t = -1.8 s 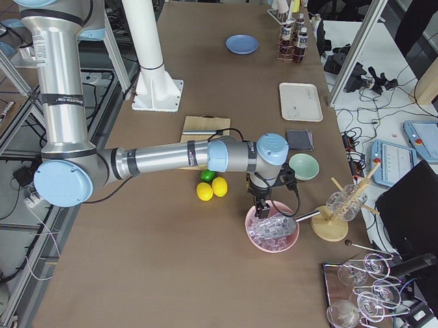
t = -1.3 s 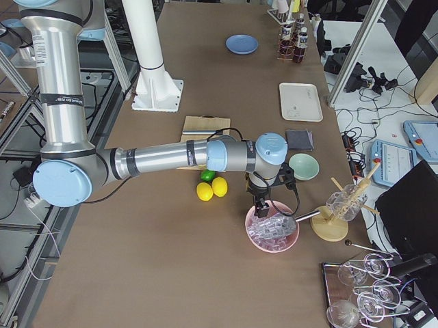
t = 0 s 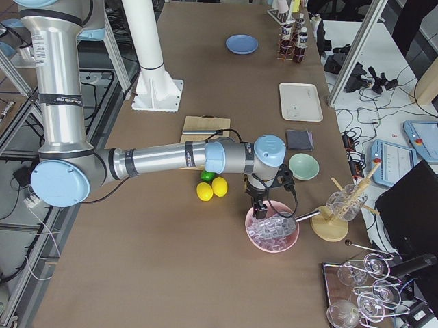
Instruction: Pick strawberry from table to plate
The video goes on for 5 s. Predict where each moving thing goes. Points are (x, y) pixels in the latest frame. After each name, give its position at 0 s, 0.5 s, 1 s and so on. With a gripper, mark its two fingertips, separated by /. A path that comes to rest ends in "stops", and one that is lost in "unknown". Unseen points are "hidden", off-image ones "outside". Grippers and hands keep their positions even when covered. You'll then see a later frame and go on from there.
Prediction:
blue plate: (242, 44) (242, 44) (242, 44) (242, 44) (242, 44) (242, 44) (242, 44) (242, 45) (244, 47) (246, 49) (246, 53)
robot's left gripper: outside/(249, 3) outside/(249, 3) outside/(249, 3) (251, 0)/(249, 5) (250, 20)/(249, 25) (247, 32)/(245, 36) (246, 35)/(244, 39) (245, 37)/(244, 39) (245, 38)/(245, 38) (245, 38)/(245, 39) (245, 46)/(245, 46)
robot's right gripper: (248, 193)/(255, 215) (247, 193)/(255, 215) (247, 193)/(255, 215) (247, 193)/(255, 215) (247, 193)/(254, 216) (247, 193)/(254, 216) (247, 193)/(254, 215) (247, 192)/(254, 215) (249, 191)/(255, 213) (253, 178)/(260, 199) (256, 156)/(263, 175)

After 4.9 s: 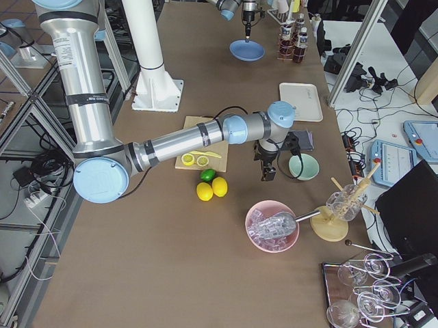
blue plate: (247, 51) (243, 63) (239, 74) (234, 79) (230, 85) (228, 87) (227, 88) stops
red strawberry: hidden hidden (258, 150) (258, 150) (258, 150) (258, 150) (257, 148) (250, 129) (244, 110) hidden hidden
robot's left gripper: (246, 43)/(246, 43) (241, 56)/(242, 56) (237, 66)/(237, 66) (233, 72)/(233, 72) (229, 76)/(229, 76) (227, 78)/(227, 78) (226, 78)/(226, 78) (227, 75)/(227, 77) (237, 59)/(237, 62) (243, 41)/(242, 45) (242, 36)/(241, 39)
robot's right gripper: (256, 160)/(263, 179) (257, 142)/(262, 158) (260, 138)/(265, 154) (259, 139)/(264, 153) (256, 143)/(261, 154) (256, 146)/(259, 153) (257, 148)/(259, 153) (259, 134)/(261, 139) (248, 108)/(249, 113) (228, 91)/(229, 96) (223, 90)/(223, 94)

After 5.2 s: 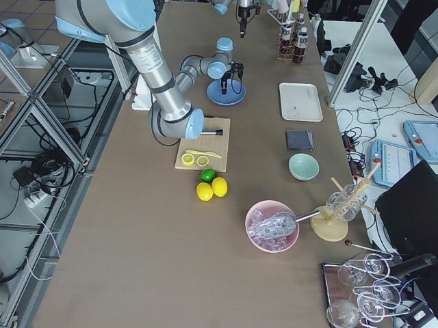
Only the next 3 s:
robot's left gripper: (242, 35)/(241, 39) (242, 34)/(240, 37) (244, 28)/(243, 32) (251, 7)/(249, 12) outside stops
robot's right gripper: (224, 89)/(224, 94) (227, 84)/(226, 95) (238, 93)/(239, 106) (250, 124)/(255, 139) (252, 162)/(259, 179) (251, 185)/(258, 205) (253, 185)/(261, 206)

